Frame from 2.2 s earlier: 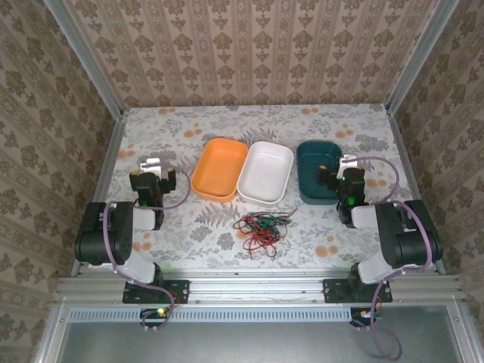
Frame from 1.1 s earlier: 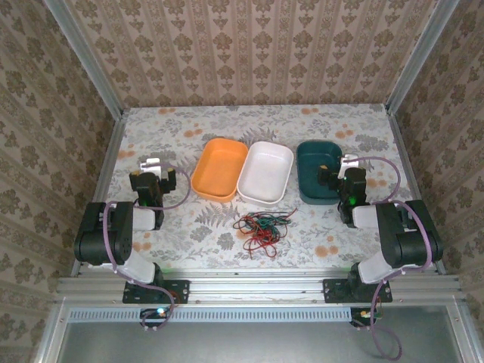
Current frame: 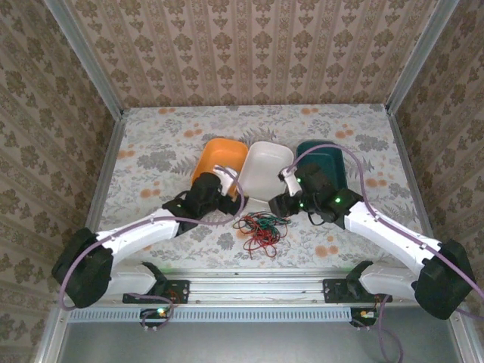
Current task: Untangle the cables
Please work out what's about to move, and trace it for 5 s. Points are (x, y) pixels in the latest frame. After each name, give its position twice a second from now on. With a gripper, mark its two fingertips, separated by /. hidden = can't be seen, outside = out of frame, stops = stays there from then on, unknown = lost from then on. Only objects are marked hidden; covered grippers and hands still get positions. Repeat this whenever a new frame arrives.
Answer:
white tray: (265, 172) (265, 172) (265, 172) (266, 172) (266, 171) (266, 169) (266, 167) (267, 165) stops
black cable: (268, 223) (269, 221) (270, 219) (273, 215) (282, 203) (294, 185) (306, 167) (315, 156) (329, 144) (354, 138) (380, 154)
black cable: (264, 224) (265, 221) (266, 219) (268, 216) (273, 208) (276, 202) (277, 196) (278, 194) (276, 197) stops
black cable: (262, 227) (262, 225) (263, 223) (264, 221) (266, 216) (268, 213) stops
red cables: (260, 234) (261, 233) (262, 231) (264, 228) (268, 225) (270, 222) (272, 218) (273, 216) (270, 220) stops
green cable: (268, 222) (268, 220) (269, 218) (270, 215) (273, 209) (276, 204) (277, 199) (280, 197) (282, 202) (285, 203) (288, 203)
robot's left gripper: (220, 180)/(243, 194) (238, 205)/(255, 224) (249, 212)/(261, 229) (258, 217)/(260, 220) (259, 217)/(260, 218) (259, 216)/(260, 217) (263, 212)/(264, 213) (266, 207)/(268, 209) (253, 213)/(260, 219) (254, 212)/(260, 217) (258, 212)/(259, 213)
robot's right gripper: (272, 203)/(286, 196) (272, 231)/(278, 228) (275, 227)/(275, 226) (282, 211)/(283, 211) (301, 187)/(301, 186) (327, 148)/(328, 148) (343, 128)/(344, 128) (350, 121)/(351, 121) (370, 105)/(371, 105) (407, 64)/(408, 64) (452, 29)/(454, 29)

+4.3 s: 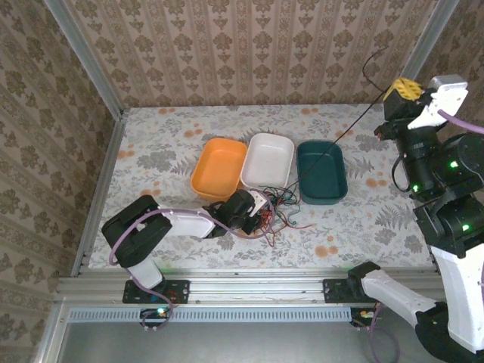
black cable: (343, 132) (370, 147) (396, 163) (423, 178) (408, 154) (354, 101) (353, 107) (346, 86) (353, 116) (350, 120) (348, 123)
robot's left gripper: (253, 212)/(260, 218) (258, 213)/(259, 214) (256, 211)/(257, 211) (256, 210)/(257, 211) (252, 211)/(253, 212) stops
robot's right gripper: (398, 80)/(399, 80) (430, 37)/(431, 37) (481, 25)/(482, 25) outside outside (413, 8)/(415, 8) (372, 42)/(373, 42) (378, 14)/(379, 14) (386, 29)/(387, 29) (377, 23)/(378, 23) outside

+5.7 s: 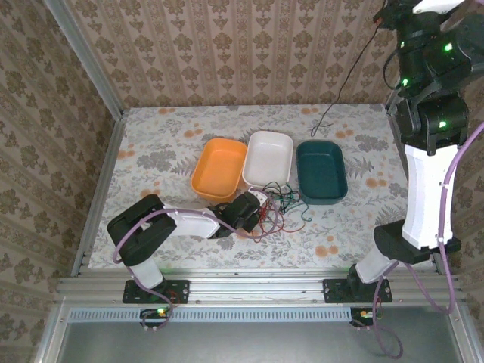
black cable: (344, 84) (340, 114) (335, 144) (330, 174) (329, 170) (328, 166) (327, 163) (326, 165) (325, 166) (321, 166) (318, 166)
robot's right gripper: outside (374, 50)/(375, 50) (362, 98)/(363, 98) (331, 123)/(332, 123) (315, 100)/(315, 100) (311, 103)/(312, 103) (321, 144)/(322, 144) (315, 167)/(315, 167) (315, 167)/(327, 169) (335, 149)/(348, 158) (344, 147)/(353, 157)

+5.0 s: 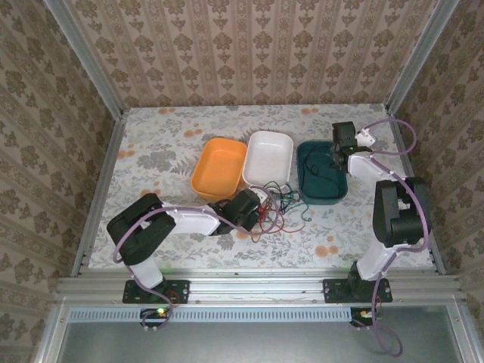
black cable: (276, 197) (276, 197) (276, 197) (276, 197) (276, 197) (275, 197) (275, 197) (275, 197) (277, 195) (280, 187) (282, 175)
robot's right gripper: (344, 147)/(353, 157) (348, 151)/(349, 153) (348, 151)/(348, 151) (333, 168)/(334, 169) (321, 181)/(322, 182) (319, 165)/(330, 170) (293, 175)/(302, 176) (269, 193)/(276, 193) (277, 181)/(277, 181) (291, 169)/(291, 170) (295, 151)/(295, 151)

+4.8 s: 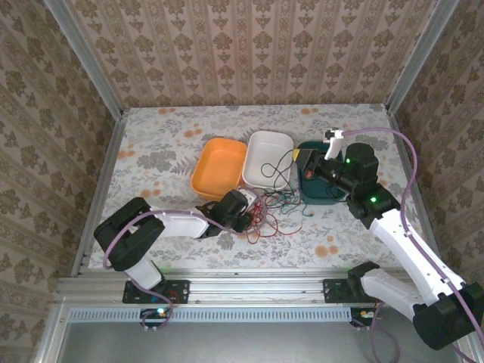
black cable: (279, 179) (286, 169) (310, 153) (328, 136) (349, 82) (370, 105) (329, 154) (333, 175) (333, 173) stops
robot's right gripper: (295, 152)/(295, 152) (307, 133)/(307, 133) (342, 113)/(342, 112) (365, 91)/(366, 91) (403, 34)/(404, 34) (412, 28)/(413, 28) (358, 97)/(359, 97) (339, 134)/(340, 134) (334, 123)/(335, 123) (360, 117)/(361, 117) (342, 110)/(343, 110)

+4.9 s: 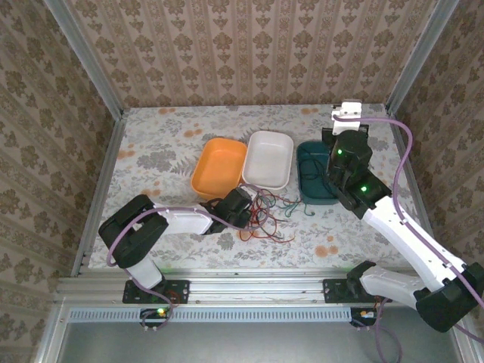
black cable: (330, 170) (328, 174) (324, 177) stops
black cable: (262, 214) (262, 214) (262, 214) (262, 214) (262, 214) (262, 214) (263, 213) (264, 210) (275, 184) (320, 159) (319, 172)
robot's right gripper: (347, 111)/(348, 111) (326, 121)/(327, 121) (326, 144)/(326, 144) (325, 175)/(325, 175) (328, 167)/(342, 172) (278, 184)/(290, 182) (272, 195)/(281, 194) (273, 199)/(274, 199) (287, 179)/(288, 179) (331, 151)/(331, 151) (332, 160)/(340, 163)

